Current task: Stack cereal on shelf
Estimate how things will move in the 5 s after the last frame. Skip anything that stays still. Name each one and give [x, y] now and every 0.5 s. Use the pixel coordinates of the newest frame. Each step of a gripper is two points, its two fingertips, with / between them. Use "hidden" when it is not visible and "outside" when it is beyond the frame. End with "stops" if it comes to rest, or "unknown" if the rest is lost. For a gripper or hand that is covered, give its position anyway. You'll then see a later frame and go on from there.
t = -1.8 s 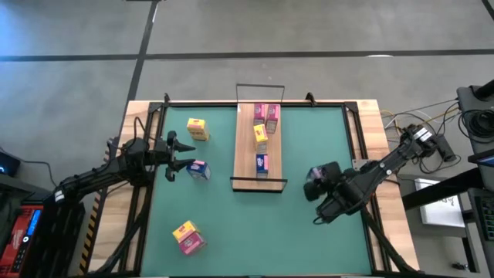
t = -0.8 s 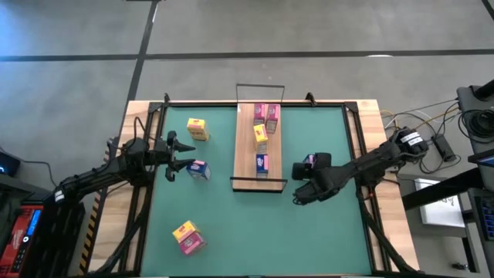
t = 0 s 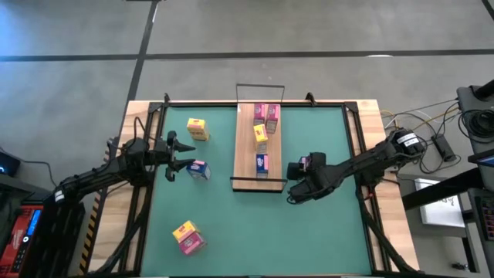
blue cereal box: [303, 166] [304, 168] [305, 170] [305, 171] [305, 171] [303, 171] [298, 169] [292, 168] [285, 168] [280, 168] [278, 168]
robot's right gripper: [300, 166]/[313, 167] [301, 166]/[319, 168] [299, 166]/[317, 168] [297, 166]/[313, 168] [299, 166]/[310, 167] [297, 165]/[306, 166] [295, 162]/[304, 163] [286, 161]/[295, 162] [278, 164]/[287, 164] [274, 168]/[283, 168] [271, 167]/[280, 168]

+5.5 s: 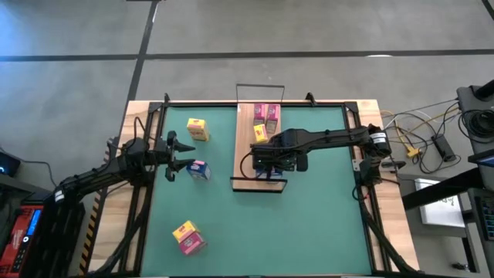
robot's right gripper: [271, 167]/[280, 167] [271, 167]/[280, 167] [269, 166]/[282, 166] [271, 164]/[286, 164] [283, 159]/[298, 156] [292, 160]/[302, 157] [291, 164]/[296, 157] [294, 166]/[297, 155] stops

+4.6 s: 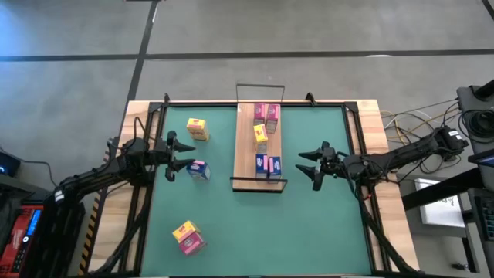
yellow cereal box: [198, 130] [198, 130] [198, 130] [198, 130] [198, 130] [198, 130] [198, 130] [199, 130] [200, 130] [202, 132] [208, 135]
robot's left gripper: [196, 149]/[195, 159] [196, 149]/[195, 159] [191, 134]/[194, 141] [186, 126]/[190, 131] [193, 128]/[199, 130] [188, 130]/[198, 130] [188, 125]/[205, 127] [188, 121]/[206, 126] [189, 120]/[207, 123] [194, 125]/[207, 127] [203, 126]/[212, 129]

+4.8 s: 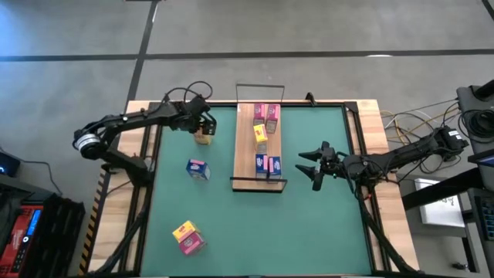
yellow cereal box: [203, 134] [215, 137] [226, 140] [235, 142] [242, 142] stops
robot's left gripper: [197, 127]/[208, 129] [211, 124]/[220, 130] [229, 132]/[232, 143] [240, 136]/[242, 147] [245, 137]/[246, 149] [248, 135]/[248, 147] [247, 134]/[248, 147] [247, 134]/[249, 148] [248, 130]/[250, 147] [246, 126]/[248, 145] [225, 126]/[228, 145]

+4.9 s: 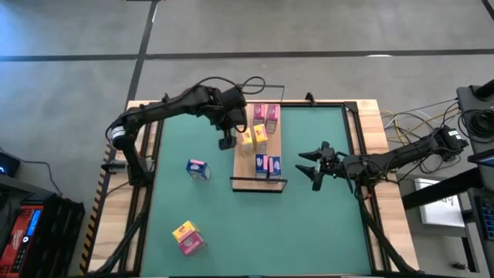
blue cereal box: [198, 170] [198, 170] [198, 170] [198, 170] [199, 170] [199, 170] [200, 171] [203, 171] [209, 168] [219, 164] [227, 163]
robot's left gripper: [234, 124]/[235, 143] [202, 132]/[214, 145] [189, 154]/[207, 158] [190, 162]/[209, 165] [190, 158]/[209, 162] [188, 163]/[207, 166] [192, 167]/[211, 170] [195, 167]/[209, 170] [202, 163]/[215, 168] [212, 154]/[222, 163] [221, 152]/[229, 163]

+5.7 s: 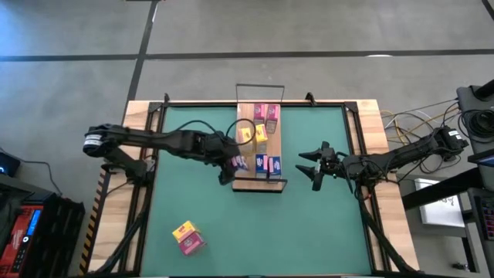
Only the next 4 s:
robot's left gripper: [233, 155]/[237, 169] [235, 159]/[237, 173] [235, 157]/[238, 174] [238, 152]/[241, 171] [240, 154]/[242, 173] [241, 153]/[243, 172] [233, 150]/[240, 167] [227, 153]/[243, 157] [233, 157]/[250, 160]

